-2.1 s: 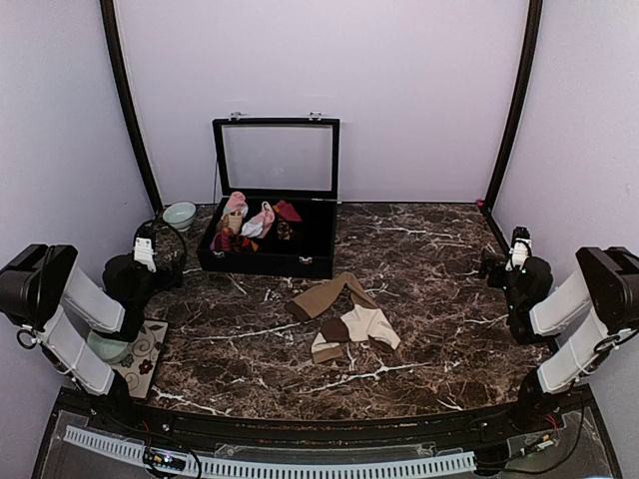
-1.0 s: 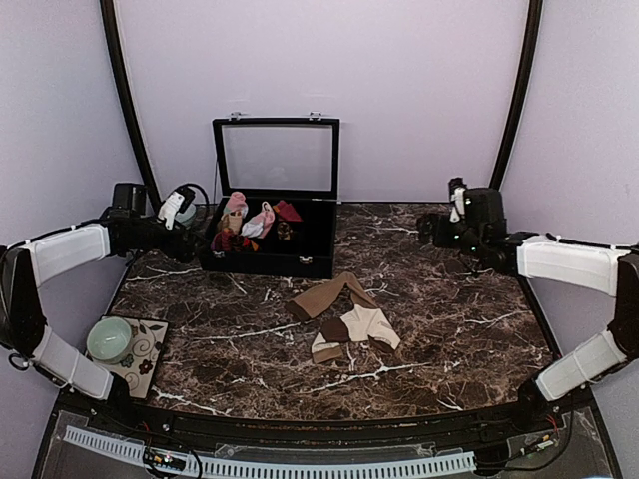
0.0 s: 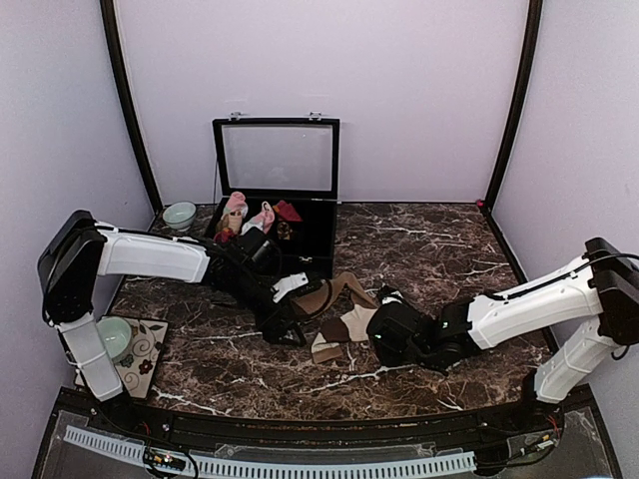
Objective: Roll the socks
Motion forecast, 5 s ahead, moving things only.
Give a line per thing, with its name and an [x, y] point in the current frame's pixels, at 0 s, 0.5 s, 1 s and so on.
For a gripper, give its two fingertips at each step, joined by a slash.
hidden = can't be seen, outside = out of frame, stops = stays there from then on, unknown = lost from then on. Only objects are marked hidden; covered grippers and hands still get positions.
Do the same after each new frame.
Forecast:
cream and brown striped sock: [356, 330] [356, 330] [356, 330] [357, 328] [359, 324] [370, 319] [370, 319] [370, 319] [370, 319] [368, 319] hidden
robot's left gripper: [296, 319]/[304, 343] [311, 329]/[320, 347] [313, 342]/[316, 347] [312, 317]/[312, 319] [305, 344]/[305, 346] [320, 334]/[319, 350] [273, 284]/[277, 296] [252, 285]/[257, 294] [238, 277]/[244, 284] [228, 272]/[234, 278] [243, 288]/[246, 297]
robot's right gripper: [377, 340]/[403, 329] [372, 342]/[394, 332] [373, 347]/[389, 339] [380, 337]/[381, 336] [391, 312]/[391, 312] [418, 290]/[424, 289] [362, 318]/[388, 293] [354, 361]/[356, 328] [348, 351]/[344, 326] [330, 334]/[330, 334] [329, 300]/[329, 300]

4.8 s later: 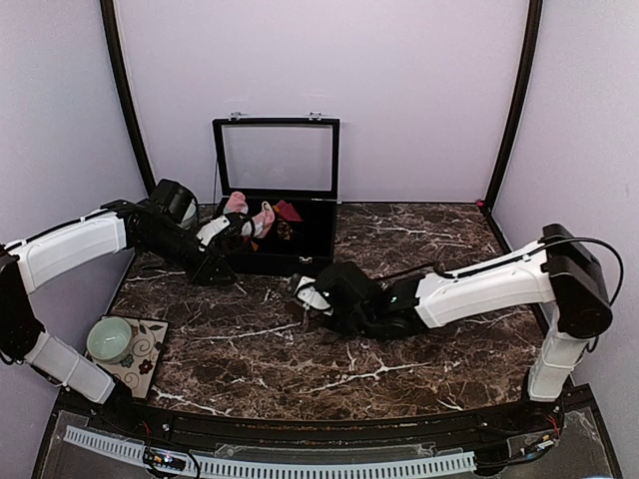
plain brown sock: [329, 293] [329, 293] [329, 293] [329, 293] [329, 293] [329, 292] [329, 291] [329, 291] [327, 291] [302, 293] [254, 297]
robot's left gripper: [230, 273]/[235, 280] [260, 312]/[262, 322] [274, 328]/[274, 340] [305, 345]/[307, 359] [314, 363]/[316, 378] [337, 369]/[338, 384] [323, 349]/[322, 363] [311, 329]/[312, 342] [305, 292]/[308, 303] [285, 298]/[287, 308] [203, 300]/[206, 309]
robot's right gripper: [326, 297]/[326, 297] [322, 342]/[324, 339] [347, 322]/[355, 313] [385, 315]/[398, 310] [394, 315]/[402, 313] [398, 298]/[404, 296] [380, 276]/[386, 273] [385, 279]/[392, 277] [392, 300]/[397, 299] [391, 303]/[396, 302] [384, 299]/[390, 297]

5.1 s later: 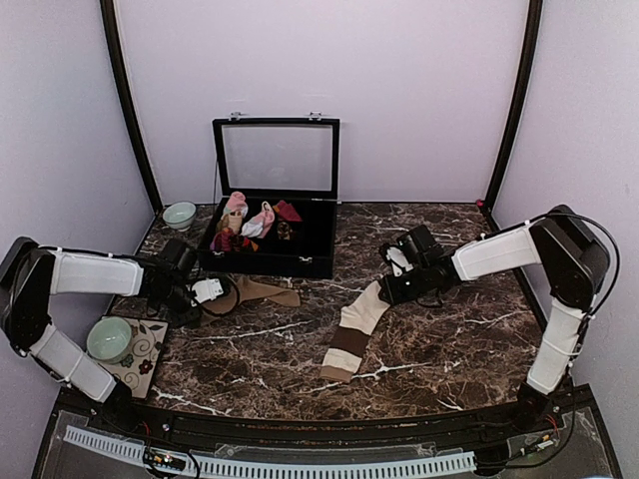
cream and brown striped sock: [356, 326] [358, 319] [358, 318] [358, 318] [358, 318] [355, 318] [347, 317] stops
robot's left gripper: [193, 304]/[197, 314] [245, 278]/[249, 300] [290, 274]/[295, 293] [328, 282]/[334, 298] [353, 303]/[358, 320] [347, 304]/[353, 321] [314, 289]/[319, 309] [300, 330]/[292, 361] [320, 349]/[308, 381] [330, 354]/[323, 373] [331, 359]/[328, 368]
robot's right gripper: [380, 295]/[386, 294] [355, 267]/[366, 264] [396, 254]/[426, 247] [376, 351]/[389, 331] [365, 371]/[371, 356] [354, 376]/[357, 365] [341, 371]/[342, 367] [338, 368]/[338, 368] [344, 360]/[344, 360] [345, 363]/[345, 363] [359, 356]/[367, 344]

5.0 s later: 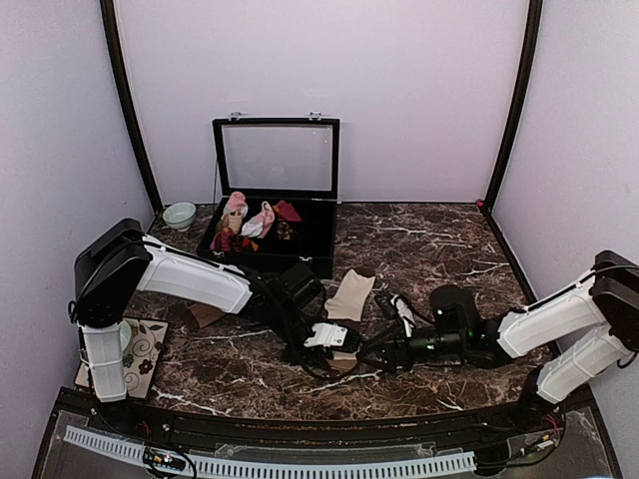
robot's left gripper: [331, 358]/[328, 368] [327, 355]/[325, 361] [323, 357]/[321, 363] [323, 354]/[322, 360] [325, 347]/[322, 363] [308, 335]/[301, 365] [323, 343]/[317, 365] [327, 340]/[324, 356] [322, 330]/[320, 351] [313, 335]/[312, 354] [306, 328]/[303, 354]
robot's right gripper: [358, 357]/[366, 345] [359, 378]/[365, 359] [344, 384]/[349, 362] [343, 373]/[346, 360] [342, 366]/[342, 366] [351, 366]/[351, 366] [341, 361]/[341, 361] stops

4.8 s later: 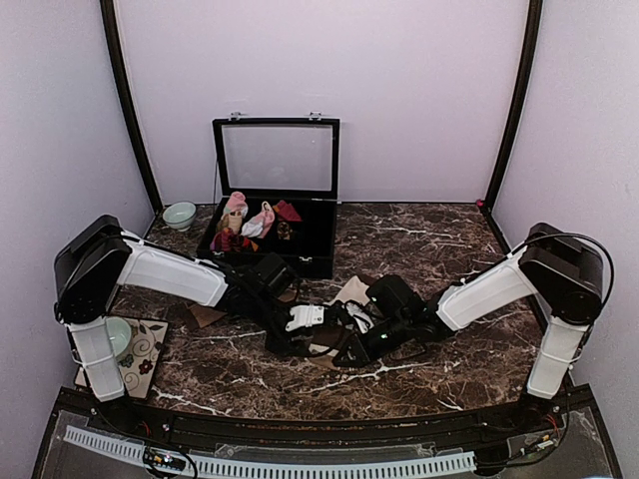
robot's left gripper: [309, 333]/[308, 354] [314, 339]/[306, 364] [324, 352]/[313, 376] [317, 358]/[307, 380] [324, 344]/[313, 371] [325, 353]/[313, 377] [322, 354]/[313, 374] [318, 354]/[314, 362] [317, 356]/[316, 359] stops
robot's right gripper: [336, 362]/[336, 362] [337, 362]/[337, 362] [339, 363]/[339, 363] [339, 363]/[339, 363] [339, 363]/[339, 363] [339, 363]/[339, 363] [339, 363]/[339, 363] [339, 363]/[339, 363] [360, 361]/[368, 356] [347, 384]/[350, 368] [334, 377]/[335, 364]

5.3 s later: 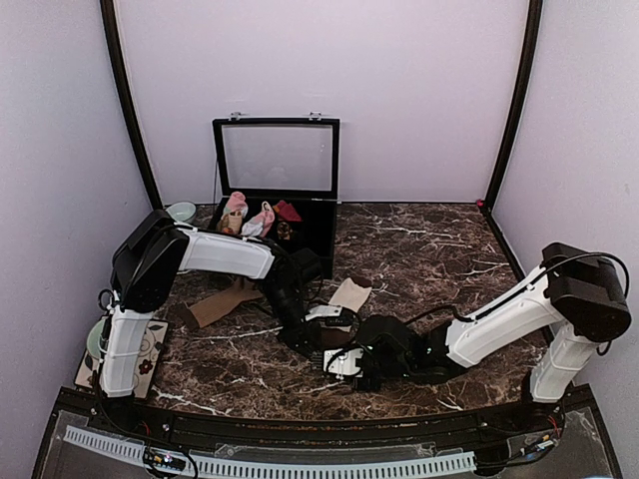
robot's left gripper: [319, 360]/[318, 362] [316, 348]/[310, 365] [294, 335]/[285, 361] [319, 348]/[308, 372] [323, 350]/[315, 367] [319, 355]/[318, 357] [314, 354]/[314, 355] [319, 356]/[319, 357] [317, 358]/[317, 358] [316, 357]/[316, 358] [306, 351]/[306, 360]
robot's right gripper: [333, 369]/[334, 359] [334, 361]/[334, 361] [341, 361]/[341, 361] [339, 362]/[339, 362] [340, 364]/[340, 364] [337, 358]/[344, 356] [372, 321]/[401, 312] [356, 358]/[372, 330] [341, 364]/[344, 349] [333, 358]/[334, 352] [336, 352]/[336, 352]

